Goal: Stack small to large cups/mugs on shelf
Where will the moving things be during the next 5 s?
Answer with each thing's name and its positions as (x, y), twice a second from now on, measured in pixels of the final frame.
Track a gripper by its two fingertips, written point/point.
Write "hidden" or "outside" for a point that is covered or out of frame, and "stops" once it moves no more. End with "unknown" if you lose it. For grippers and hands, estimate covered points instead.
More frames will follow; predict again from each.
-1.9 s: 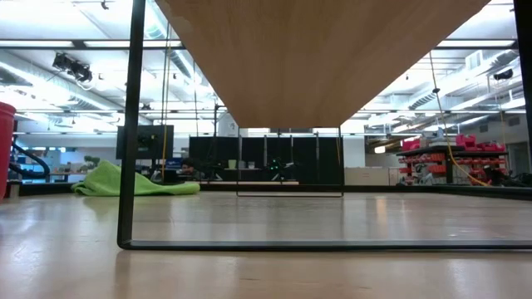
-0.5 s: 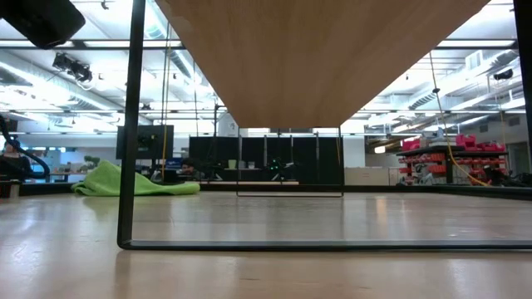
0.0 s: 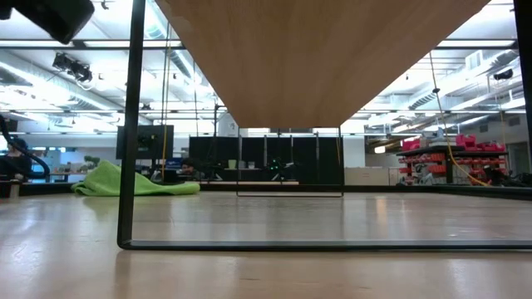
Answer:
large red mug: hidden (10, 156) (23, 156) stops
left gripper: outside outside outside outside (10, 46)/(19, 47) outside (28, 59)/(44, 56) (51, 55)/(61, 53) (92, 50)/(100, 48) (18, 20)/(28, 20) outside

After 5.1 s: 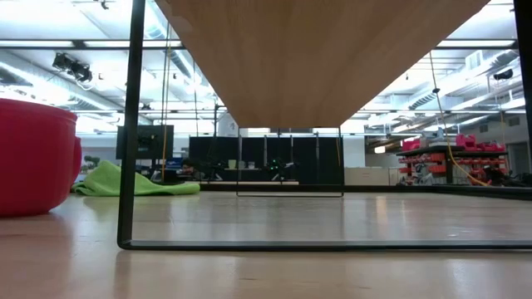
wooden shelf with black metal legs: (316, 104) (316, 104) (330, 104) (334, 105) (334, 105) (334, 105) (334, 105) (331, 105) (328, 105) stops
left gripper: outside outside outside outside (59, 7)/(68, 3) (41, 14)/(52, 12) (23, 22)/(35, 20) outside outside outside outside

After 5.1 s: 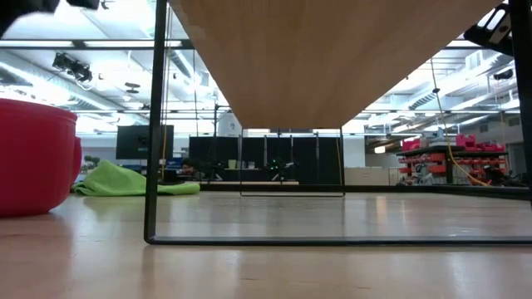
large red mug: (22, 157) (22, 157) (20, 157) (19, 158) (18, 158) (11, 158) (8, 159) stops

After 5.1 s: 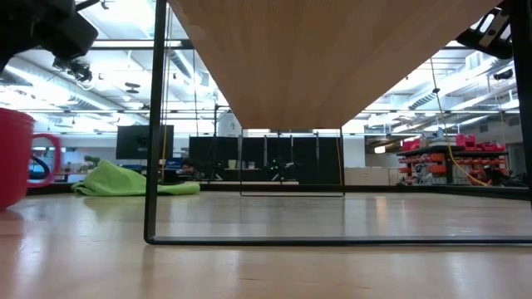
large red mug: (4, 159) (15, 96) (25, 33) (67, 4) (115, 6) (153, 12) (190, 19) (203, 25) (208, 30) hidden hidden

